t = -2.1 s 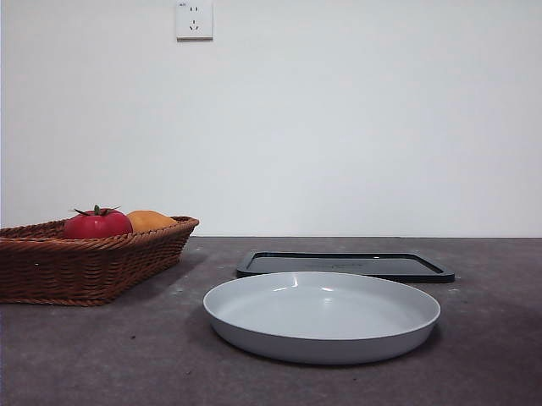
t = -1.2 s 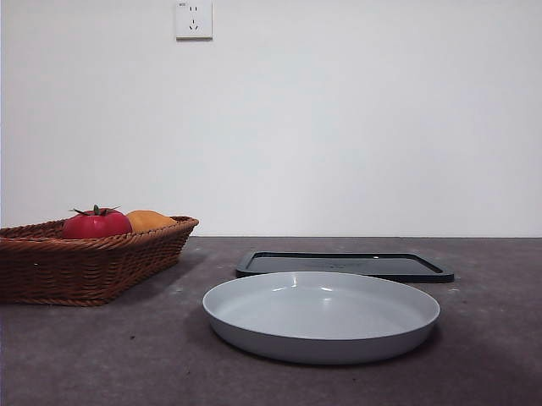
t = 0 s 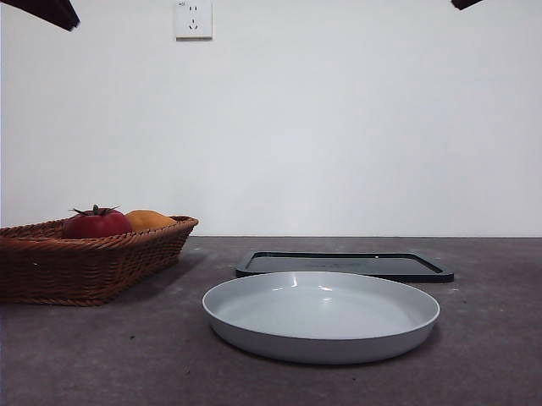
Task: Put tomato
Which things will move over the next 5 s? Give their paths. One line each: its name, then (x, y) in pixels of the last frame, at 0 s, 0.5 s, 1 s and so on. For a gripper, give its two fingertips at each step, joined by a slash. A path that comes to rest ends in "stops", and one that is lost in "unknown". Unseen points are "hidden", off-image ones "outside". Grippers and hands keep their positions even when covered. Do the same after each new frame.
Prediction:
red tomato: (97, 240) (97, 240) (97, 240) (97, 240) (97, 240) (96, 240) (113, 210) (153, 144) (272, 176) (313, 265) (317, 274)
left gripper: (75, 27)/(91, 0) (55, 52)/(114, 8) (53, 57)/(122, 7) (57, 151)/(133, 135) (64, 217)/(137, 210) (64, 242)/(135, 238) (84, 226)/(151, 220) (132, 171)/(195, 160) (241, 198)/(326, 200) (280, 280)/(366, 295) (283, 286)/(368, 302)
right gripper: (439, 0)/(456, 7) (423, 0)/(480, 20) (418, 0)/(486, 25) stops

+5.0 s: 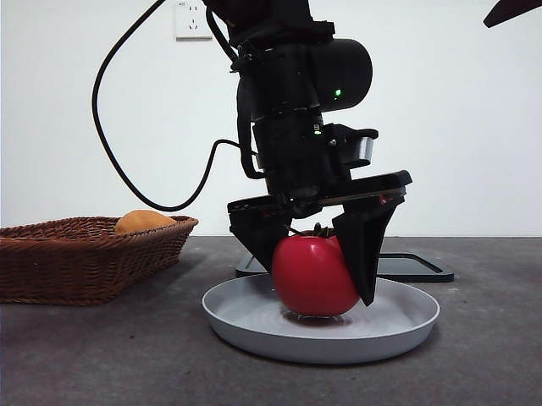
red tomato: (317, 274) (323, 277) (324, 277) (317, 277) (321, 277) (316, 277) (319, 277) (324, 277) (334, 261) (343, 204) (335, 234)
left gripper: (284, 288)/(368, 305) (270, 221)/(350, 218) (201, 122)/(275, 102) (112, 62)/(189, 36) (75, 23)/(148, 4) (75, 16)/(146, 0) stops
right gripper: (418, 0)/(486, 25) (418, 0)/(486, 25) (418, 0)/(486, 25) (418, 0)/(486, 25) (417, 0)/(485, 24) (313, 95)/(386, 126) (273, 224)/(351, 231) (276, 286)/(363, 280) (289, 286)/(366, 269) (314, 221)/(366, 218) (303, 246)/(356, 246)

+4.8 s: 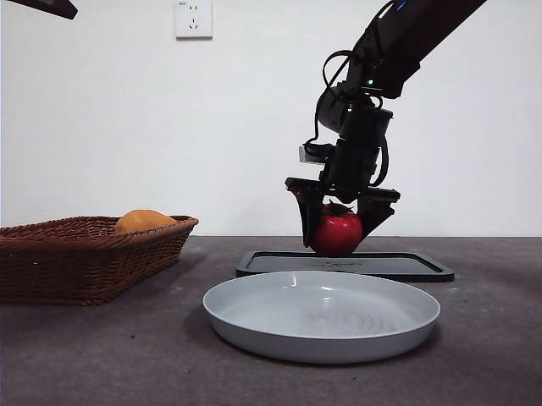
right gripper: (307, 247)/(355, 245) (299, 242)/(358, 242) (331, 61)/(391, 67) outside outside (462, 0)/(518, 20) outside outside outside outside outside

